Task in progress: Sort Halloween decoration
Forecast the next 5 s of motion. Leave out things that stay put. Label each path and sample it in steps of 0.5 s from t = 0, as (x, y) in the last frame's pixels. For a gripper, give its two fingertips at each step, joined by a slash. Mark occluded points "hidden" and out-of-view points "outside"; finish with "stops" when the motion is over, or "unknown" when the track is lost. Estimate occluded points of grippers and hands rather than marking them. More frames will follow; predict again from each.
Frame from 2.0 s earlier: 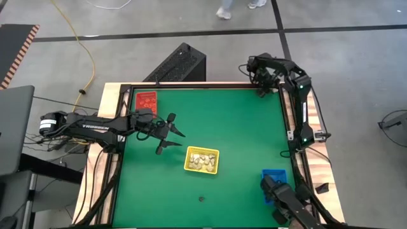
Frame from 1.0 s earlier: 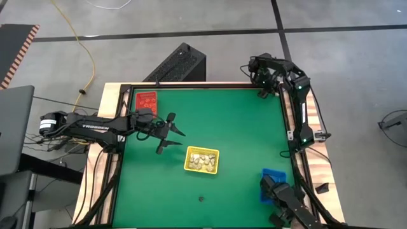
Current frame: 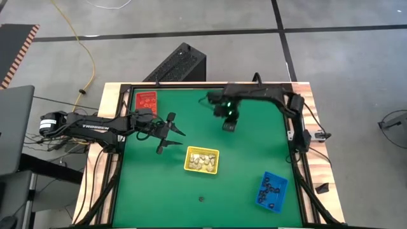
small white decoration: hidden hidden hidden (219, 138) (219, 139) (217, 139) (199, 161) stops
robot's left gripper: (185, 136)/(183, 143) (185, 137)/(182, 144) (185, 137)/(182, 145) (185, 137)/(183, 144) (185, 136)/(182, 143) (182, 133)/(180, 141) (181, 141)/(178, 149) (188, 185)/(183, 193) (205, 202)/(201, 209) (207, 198)/(203, 205) (204, 197)/(201, 202)
robot's right gripper: (234, 125)/(234, 123) (220, 138)/(220, 134) (221, 138)/(222, 132) (217, 144)/(218, 136) (220, 144)/(220, 140) (215, 140)/(215, 135) (199, 165)/(199, 153) (205, 168)/(207, 153) (210, 178)/(214, 163) stops

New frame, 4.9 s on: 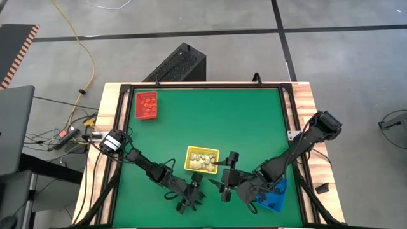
small black decoration: (201, 199) hidden hidden hidden hidden hidden (267, 189) (267, 189) hidden hidden hidden
robot's left gripper: (206, 196)/(202, 202) (206, 203)/(205, 205) (253, 204)/(252, 206) (273, 193)/(273, 196) (273, 180)/(270, 194) (235, 154)/(231, 166) (202, 137)/(200, 148) (161, 115)/(163, 121) (155, 120)/(155, 120) (154, 120)/(154, 120) (156, 122)/(156, 122)
robot's right gripper: (209, 180)/(212, 164) (210, 187)/(212, 170) (217, 206)/(217, 183) (218, 199)/(219, 176) (214, 190)/(215, 168) (222, 162)/(228, 141) (219, 100)/(229, 89) (214, 138)/(214, 138) (239, 184)/(239, 184) (255, 197)/(255, 197) (256, 201)/(256, 201)

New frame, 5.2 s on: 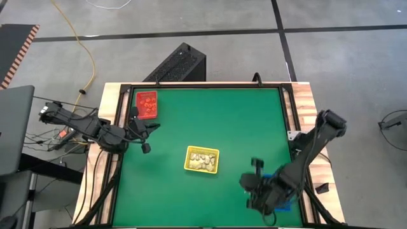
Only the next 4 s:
robot's left gripper: (160, 124)/(160, 124) (165, 128)/(165, 128) (160, 122)/(160, 122) (163, 131)/(163, 131) stops
robot's right gripper: (242, 185)/(242, 185) (237, 151)/(237, 151) (240, 131)/(240, 130) (245, 128)/(245, 128) (249, 127)/(249, 126) (249, 129)/(249, 128) stops

